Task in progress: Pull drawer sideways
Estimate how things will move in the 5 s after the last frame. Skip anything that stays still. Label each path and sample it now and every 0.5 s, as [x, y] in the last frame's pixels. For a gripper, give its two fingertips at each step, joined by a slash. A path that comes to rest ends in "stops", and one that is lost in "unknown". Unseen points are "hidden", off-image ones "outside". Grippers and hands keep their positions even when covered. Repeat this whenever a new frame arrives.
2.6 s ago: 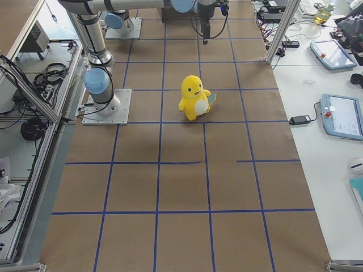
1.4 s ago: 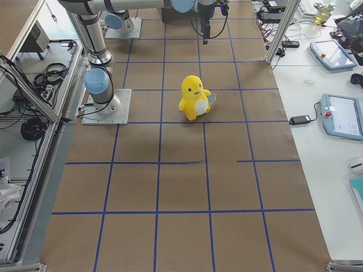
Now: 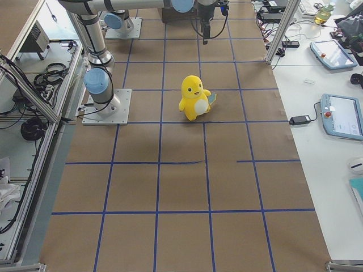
robot's left gripper: outside/[191, 1] outside/[191, 2] [192, 2]/[192, 5] [193, 3]/[193, 6] [194, 4]/[194, 7] [194, 5]/[194, 8] [194, 5]/[194, 8] [194, 6]/[193, 9] [194, 6]/[194, 9] [195, 6]/[195, 9] [195, 1]/[195, 13]

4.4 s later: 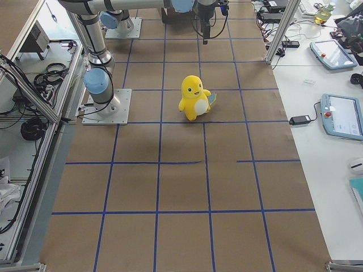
robot's left gripper: [195, 6]/[195, 9] [195, 2]/[194, 12] outside/[197, 11] outside/[200, 4] outside outside stops

